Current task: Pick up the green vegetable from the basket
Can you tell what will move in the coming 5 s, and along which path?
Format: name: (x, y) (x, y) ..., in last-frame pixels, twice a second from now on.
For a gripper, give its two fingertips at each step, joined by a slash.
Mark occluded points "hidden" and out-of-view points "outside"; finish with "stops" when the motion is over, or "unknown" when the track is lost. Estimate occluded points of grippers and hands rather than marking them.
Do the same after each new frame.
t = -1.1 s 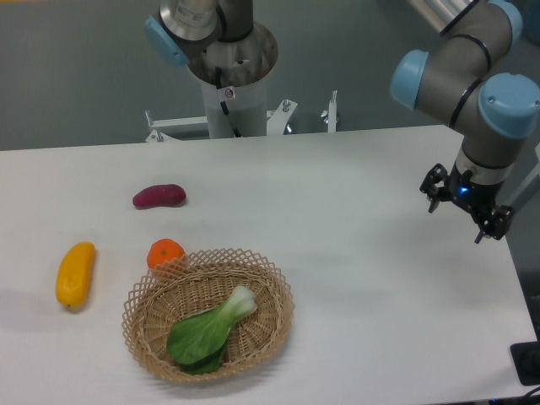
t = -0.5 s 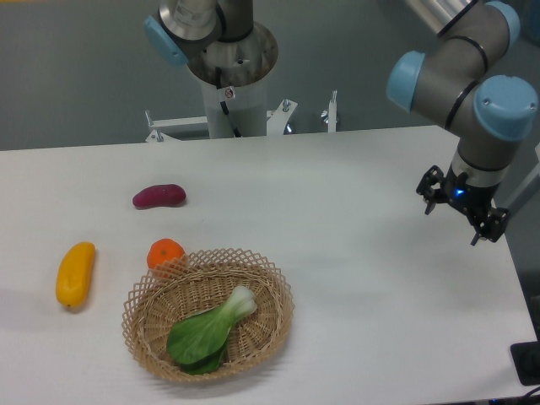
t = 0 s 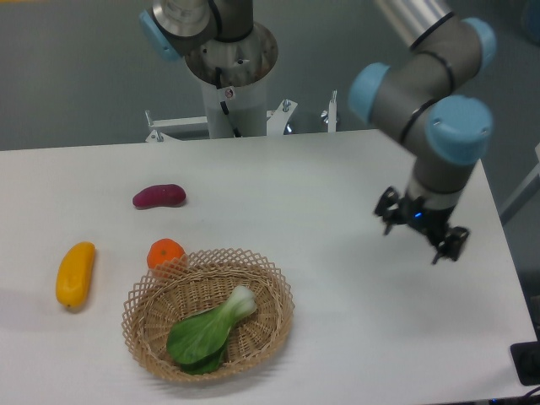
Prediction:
green bok choy: (209, 332) (209, 332) (209, 332) (209, 332) (209, 332) (210, 336) (206, 338) (251, 329) (344, 301) (403, 270) (433, 244)
oval wicker basket: (208, 315) (208, 315) (208, 315) (208, 315) (207, 315) (207, 315) (207, 322) (214, 325) stops
gripper: (439, 255)/(395, 229) (353, 291)/(309, 266) (287, 312)/(247, 286) (267, 322)/(229, 295) (259, 324)/(222, 297) (236, 315)/(230, 310) (230, 312)/(225, 308) (270, 303)/(263, 299) (363, 275)/(354, 271) (423, 245)/(415, 241) (451, 225)/(443, 221)

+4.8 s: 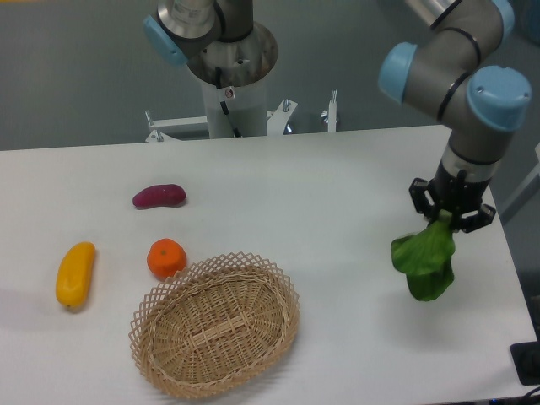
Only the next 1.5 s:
green bok choy: (426, 253) (442, 233) stops
gripper: (442, 232)/(434, 228) (459, 215)/(452, 210) (460, 215)/(453, 211) (463, 216)/(456, 212)

